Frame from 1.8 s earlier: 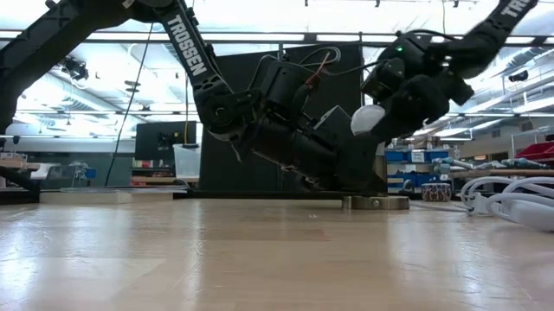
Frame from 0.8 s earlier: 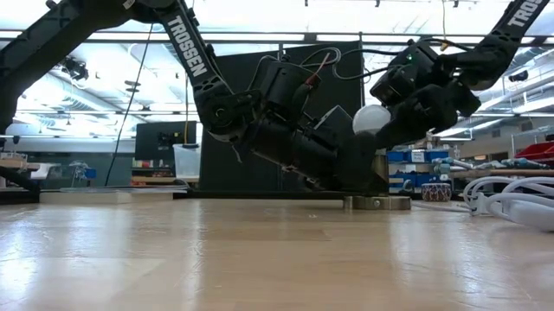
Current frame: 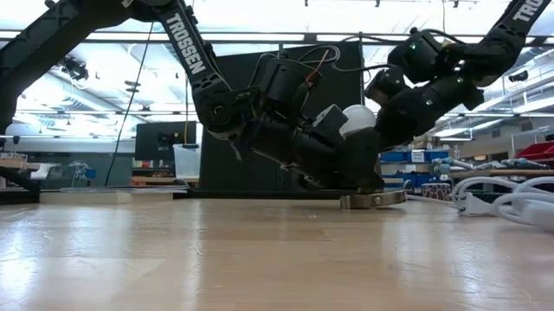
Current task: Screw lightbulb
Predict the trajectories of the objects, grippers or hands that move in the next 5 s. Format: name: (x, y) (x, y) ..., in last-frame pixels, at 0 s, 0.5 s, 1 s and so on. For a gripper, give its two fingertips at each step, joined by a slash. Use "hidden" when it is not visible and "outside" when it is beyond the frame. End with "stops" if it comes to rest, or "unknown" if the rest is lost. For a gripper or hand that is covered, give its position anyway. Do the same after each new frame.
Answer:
white lightbulb: (360, 128) (355, 130) (362, 129) (367, 130) (368, 130) (367, 130) (365, 130) (367, 130) (380, 127) (393, 112) (389, 113)
metal lamp base with socket: (370, 184) (364, 185) (369, 185) (372, 187) (372, 187) (371, 187) (370, 187) (371, 187) (384, 187) (402, 179) (399, 178)
white power cord with plug: (510, 202) (502, 201) (506, 202) (509, 203) (510, 203) (509, 203) (509, 203) (510, 203) (524, 203) (544, 200) (535, 202)
robot's left gripper: (361, 195)/(376, 193) (356, 195)/(371, 193) (359, 195)/(375, 194) (366, 196)/(380, 195) (366, 196)/(381, 195) (365, 194)/(380, 193) (364, 196)/(379, 195) (365, 196)/(380, 195) (381, 195)/(393, 195) (402, 184)/(409, 181) (401, 180)/(409, 178)
robot's right gripper: (350, 152)/(347, 156) (340, 155)/(346, 156) (356, 147)/(355, 150) (348, 147)/(341, 150) (348, 148)/(344, 150) (345, 150)/(345, 152) (345, 153)/(354, 156) (351, 144)/(358, 147) (376, 139)/(362, 147) (387, 112)/(361, 122) (378, 123)/(361, 127)

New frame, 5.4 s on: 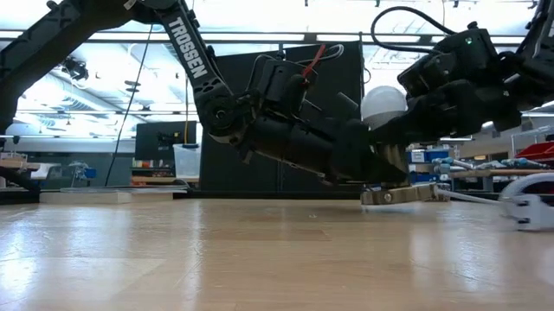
white lightbulb: (385, 114) (379, 120) (380, 125) (382, 128) (390, 123) (390, 122) (374, 127) (364, 128) (375, 127) (385, 126) (385, 124)
metal lamp base with socket: (396, 177) (388, 181) (385, 184) (384, 187) (393, 186) (395, 185) (382, 185) (374, 184) (380, 185) (388, 186) (390, 184)
white power cord with plug: (529, 203) (520, 203) (519, 203) (520, 203) (529, 202) (529, 202) (516, 203) (509, 202) (516, 203) (524, 203) (525, 203)
robot's left gripper: (393, 183)/(403, 181) (376, 181)/(390, 179) (373, 183)/(387, 182) (380, 192)/(394, 191) (397, 192)/(406, 191) (391, 191)/(402, 191) (377, 193)/(390, 193) (371, 192)/(385, 193) (379, 193)/(392, 193) (386, 196)/(398, 195) (390, 194)/(402, 192)
robot's right gripper: (368, 135)/(359, 138) (356, 142)/(360, 144) (348, 146)/(354, 149) (388, 161)/(372, 167) (398, 123)/(377, 137) (387, 138)/(379, 144) (371, 147)/(371, 151) (356, 149)/(365, 150) (365, 140)/(372, 144) (388, 148)/(384, 149) (373, 130)/(374, 140)

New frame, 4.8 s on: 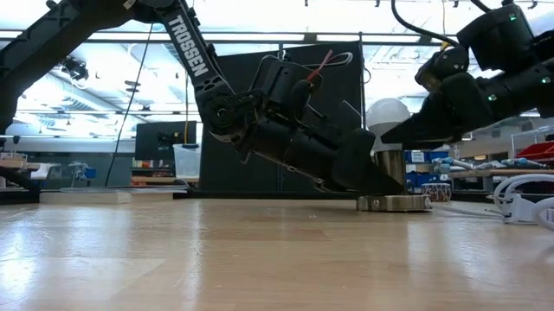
white lightbulb: (388, 124) (382, 124) (378, 122) (374, 120) (372, 118) (375, 115) (377, 111) (378, 109) (379, 109) (380, 110) (385, 107)
metal lamp base with socket: (392, 186) (388, 181) (388, 179) (389, 177) (390, 175) (394, 172) (398, 169) (400, 167) (401, 167) (404, 168) (406, 167)
robot's left gripper: (390, 194)/(402, 194) (383, 193)/(396, 191) (366, 193)/(382, 190) (371, 187)/(388, 182) (395, 187)/(408, 180) (399, 184)/(411, 177) (398, 187)/(410, 180) (399, 180)/(411, 173) (398, 180)/(410, 172) (399, 182)/(411, 175) (404, 180)/(413, 172)
robot's right gripper: (382, 139)/(378, 146) (375, 142)/(375, 146) (351, 149)/(358, 150) (349, 127)/(359, 140) (379, 136)/(373, 150) (364, 122)/(360, 134) (352, 128)/(350, 138) (354, 135)/(353, 141) (353, 136)/(357, 143) (356, 122)/(356, 140) (384, 120)/(361, 140)

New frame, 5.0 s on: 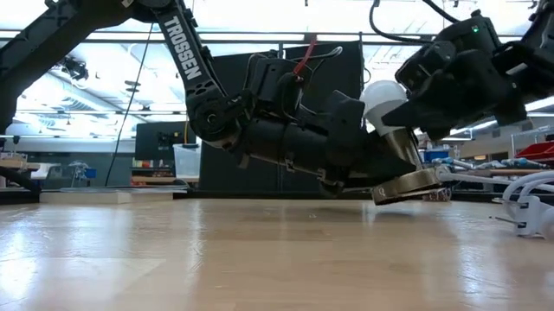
white lightbulb: (385, 107) (394, 101) (398, 104) (388, 114) (379, 121) (377, 112) (383, 116) (384, 124) (378, 126) (374, 125) (372, 127)
metal lamp base with socket: (406, 167) (409, 162) (407, 165) (399, 172) (394, 176) (402, 166) (399, 173) (387, 184) (379, 185) stops
white power cord with plug: (531, 206) (531, 206) (524, 206) (514, 208) (505, 210) (509, 213) (513, 215) (507, 214) (498, 213) stops
robot's left gripper: (404, 180)/(413, 172) (406, 176)/(415, 168) (403, 177)/(412, 170) (393, 184)/(404, 179) (386, 186)/(399, 183) (391, 169)/(404, 165) (393, 154)/(408, 147) (378, 185)/(395, 182) (375, 188)/(393, 184) (373, 186)/(390, 183) (373, 185)/(388, 184)
robot's right gripper: (384, 120)/(361, 140) (393, 113)/(363, 127) (389, 112)/(361, 126) (374, 133)/(363, 140) (359, 147)/(359, 152) (358, 131)/(356, 137) (365, 122)/(355, 136) (380, 156)/(367, 170) (381, 163)/(369, 175) (386, 134)/(368, 145) (386, 138)/(367, 146)

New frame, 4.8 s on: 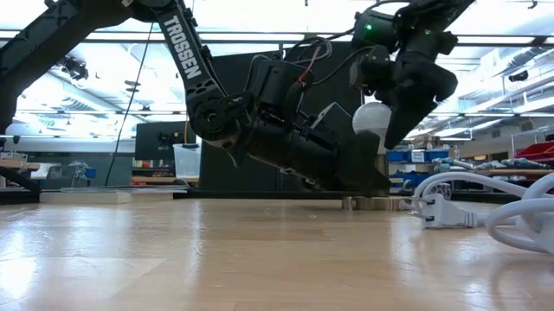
robot's left gripper: (372, 187)/(389, 185) (371, 185)/(386, 184) (371, 185)/(386, 184) (371, 185)/(386, 184) (371, 185)/(386, 184) (370, 185)/(385, 184) (363, 183)/(391, 177) (333, 138)/(356, 124) (337, 87)/(361, 45) (348, 70)/(370, 17) (348, 58)/(363, 11)
robot's right gripper: (389, 148)/(370, 157) (387, 136)/(367, 142) (382, 147)/(357, 152) (379, 141)/(352, 146) (379, 141)/(351, 146) (376, 146)/(358, 153) (371, 107)/(357, 118) (389, 37)/(379, 60) (388, 15)/(390, 44) (393, 19)/(398, 52) outside/(367, 32)

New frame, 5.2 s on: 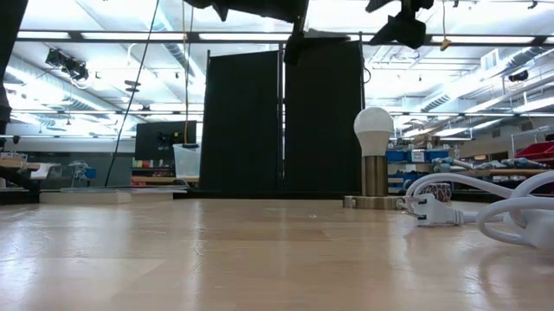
robot's left gripper: (348, 41)/outside (316, 80)/(327, 49) (294, 138)/(303, 122) (334, 144)/(342, 135) (346, 166)/(358, 160) (360, 172)/(380, 166) (365, 184)/(383, 180) (371, 183)/(385, 179) (364, 187)/(378, 184) stops
robot's right gripper: (367, 12)/(369, 43) (358, 48)/(368, 70) (365, 62)/(376, 82) (399, 76)/(402, 93) (407, 90)/(415, 102) (408, 90)/(416, 103) (399, 87)/(411, 101) (376, 87)/(394, 105) (385, 96)/(399, 114) (368, 116)/(381, 129) (357, 136)/(371, 146)

